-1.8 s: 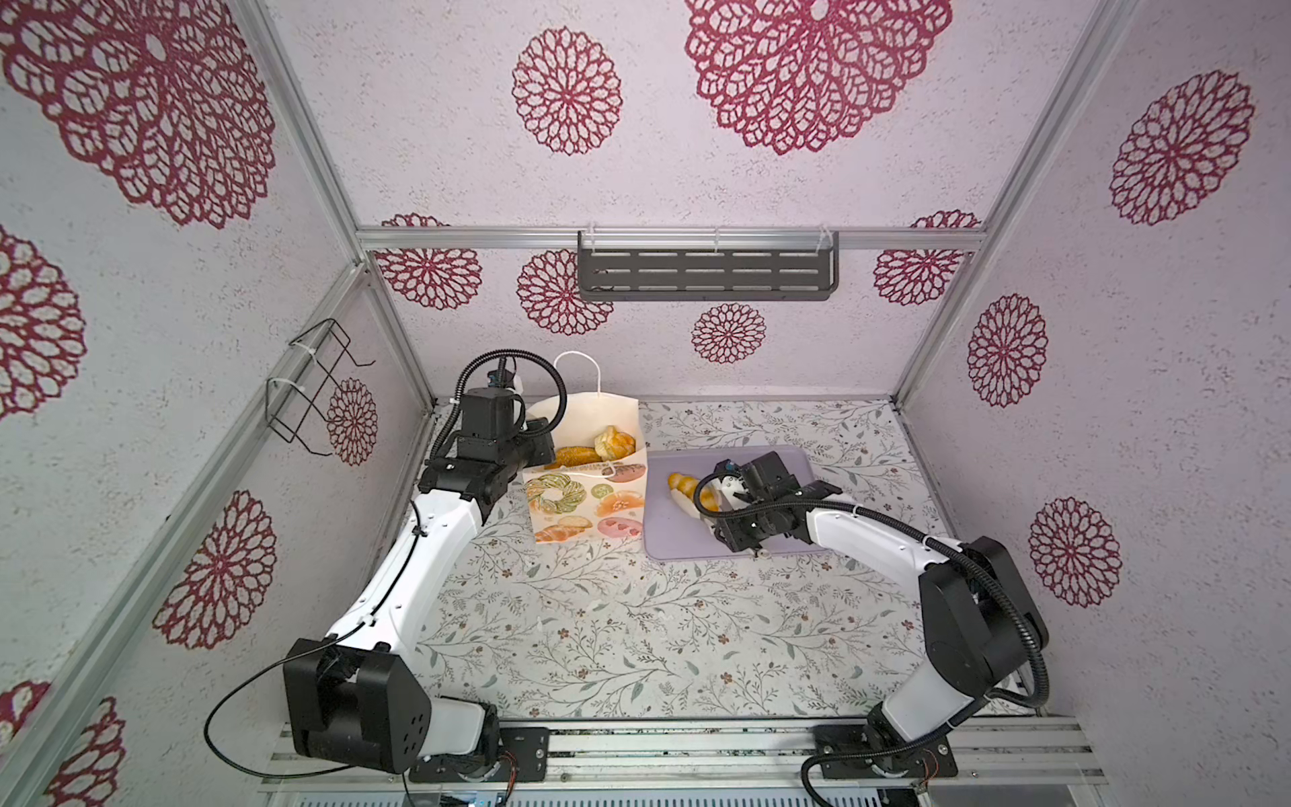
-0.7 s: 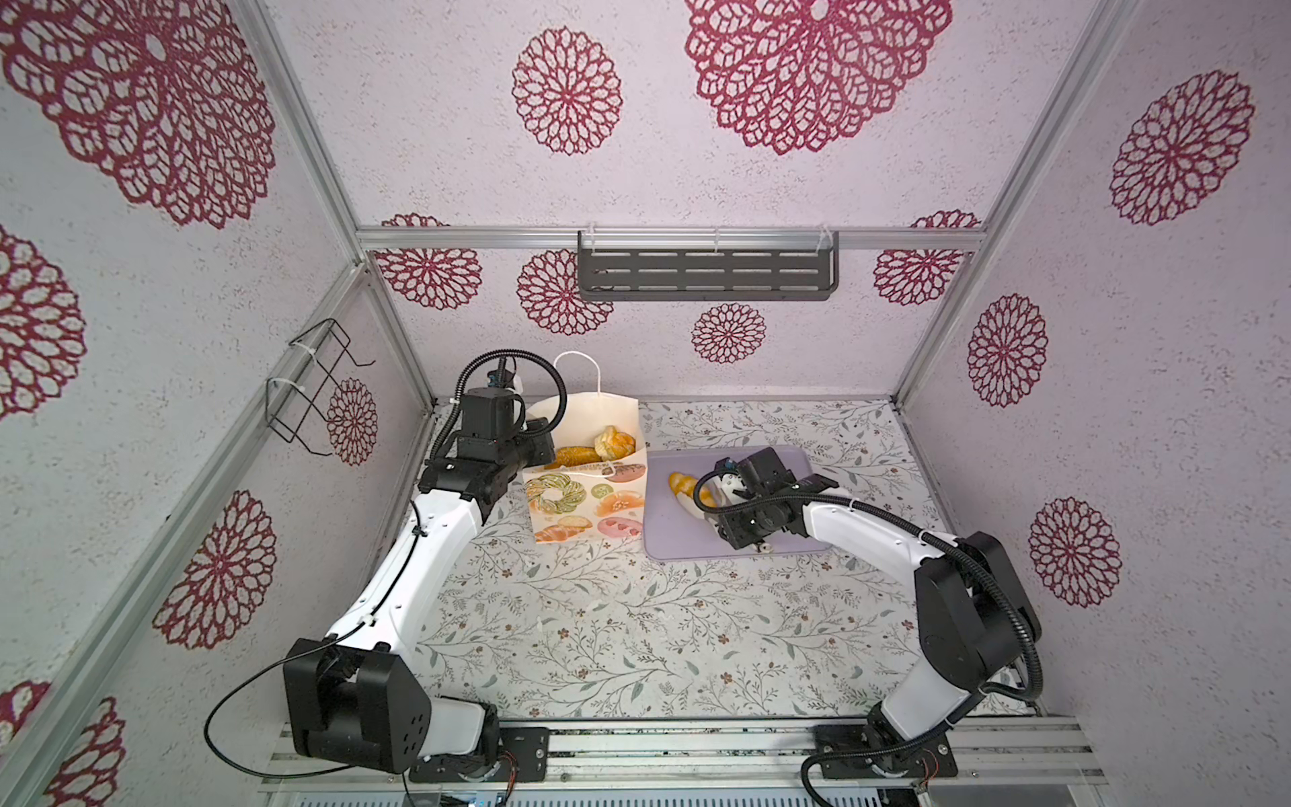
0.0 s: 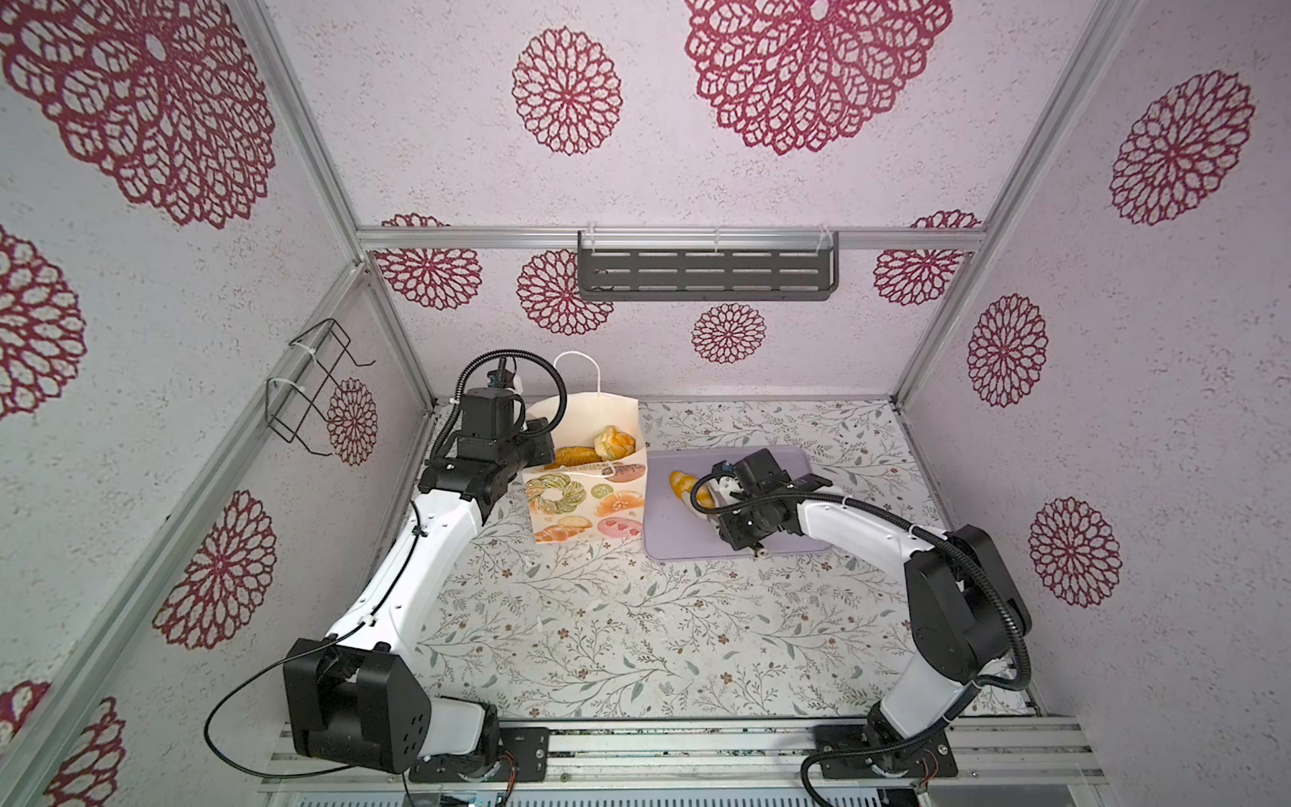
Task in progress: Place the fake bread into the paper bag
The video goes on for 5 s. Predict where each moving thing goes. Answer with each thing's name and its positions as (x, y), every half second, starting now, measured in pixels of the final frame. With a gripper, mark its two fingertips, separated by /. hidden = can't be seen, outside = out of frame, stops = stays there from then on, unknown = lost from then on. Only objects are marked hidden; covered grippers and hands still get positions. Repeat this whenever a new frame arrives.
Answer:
golden fake bread roll: (692, 490) (690, 478) (688, 464) (691, 439) (690, 423) (685, 403) (670, 377) (643, 371) (626, 385) (609, 400) (594, 429)
cream-tipped tongs: (718, 512) (716, 504) (714, 492) (717, 474) (717, 463) (716, 449) (707, 429) (684, 423) (668, 433) (652, 443) (643, 452)
robot's right gripper: (723, 536)/(736, 529) (720, 525)/(731, 521) (719, 514)/(730, 510) (721, 495)/(733, 490) (722, 485)/(734, 481) (720, 473)/(731, 468) (712, 447)/(723, 442) (688, 448)/(698, 441) (663, 460)/(672, 453) (659, 467)/(668, 459) (653, 474)/(667, 463)

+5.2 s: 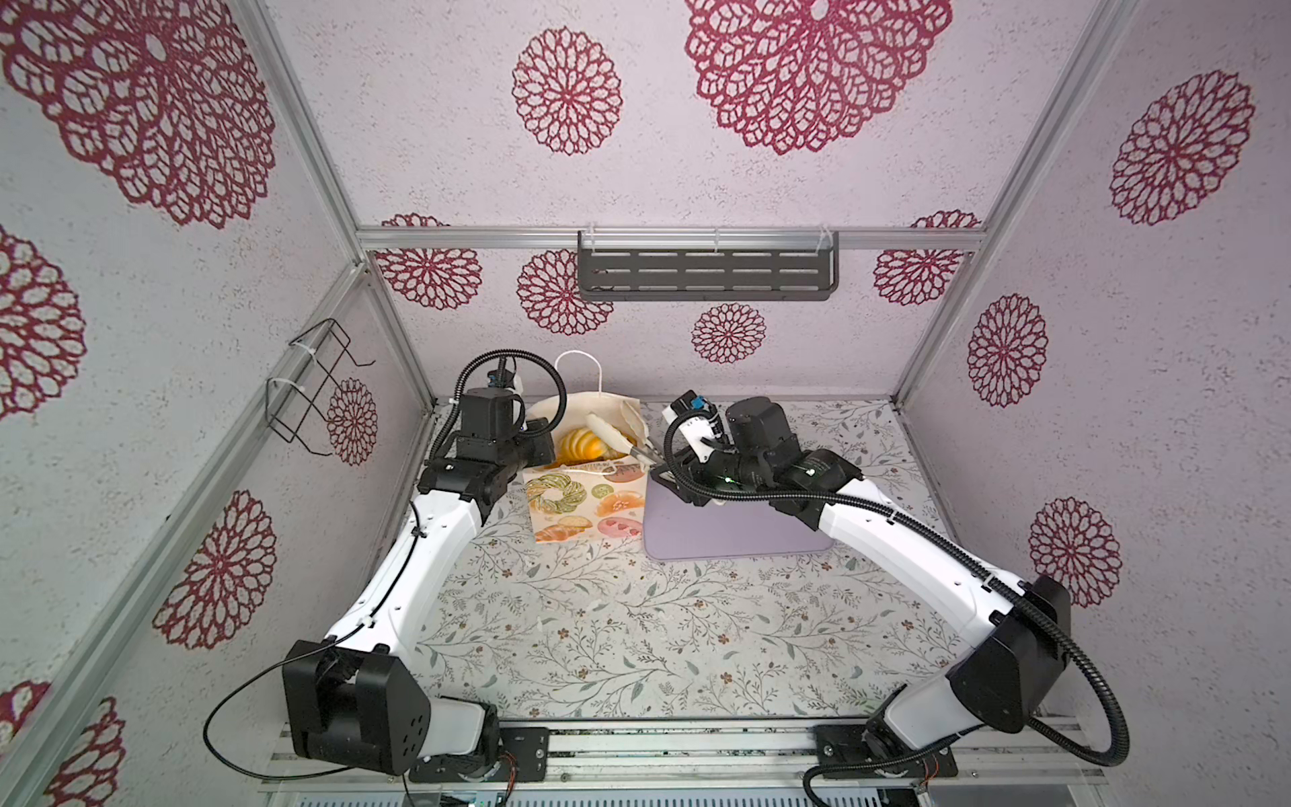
cream-tipped tongs: (641, 456) (652, 442) (683, 432) (713, 421) (741, 412) (766, 415) (804, 422) (845, 437) (860, 454) (854, 474) (844, 487)
robot's left gripper: (542, 432)/(544, 432) (542, 432)/(544, 432) (539, 430)/(541, 430) (519, 429)/(540, 424) (498, 423)/(543, 411) (473, 421)/(526, 402) (415, 444)/(466, 412) (406, 484)/(456, 451) (407, 498)/(456, 466) (410, 513)/(456, 478) (409, 513)/(454, 478)
robot's right gripper: (652, 475)/(668, 462) (656, 465)/(673, 452) (674, 457)/(694, 444) (724, 439)/(745, 430) (740, 429)/(761, 421) (760, 433)/(782, 426) (796, 442)/(819, 438) (835, 453)/(860, 454) (852, 472)/(877, 475) (851, 488)/(876, 490) (842, 501)/(867, 504)

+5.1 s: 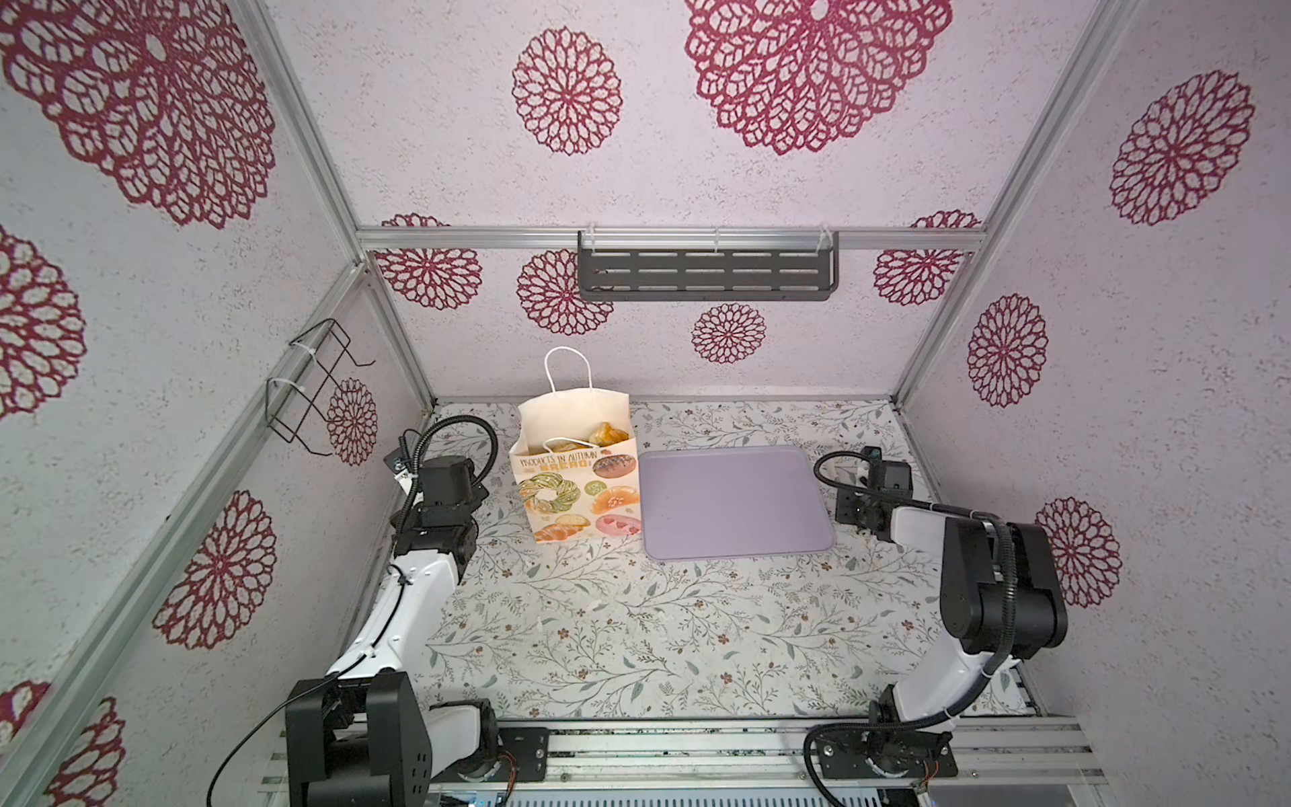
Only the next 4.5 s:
robot's left gripper: (409, 513)/(454, 478) (409, 517)/(454, 482) (409, 518)/(453, 483) (408, 528)/(455, 496) (411, 521)/(459, 494) (423, 515)/(472, 493) (431, 511)/(481, 492) stops
robot's right gripper: (841, 501)/(867, 505) (844, 504)/(880, 510) (843, 494)/(890, 507) (848, 503)/(895, 519) (865, 512)/(913, 533) (871, 512)/(918, 535) (867, 511)/(915, 531) (827, 510)/(878, 517) stops

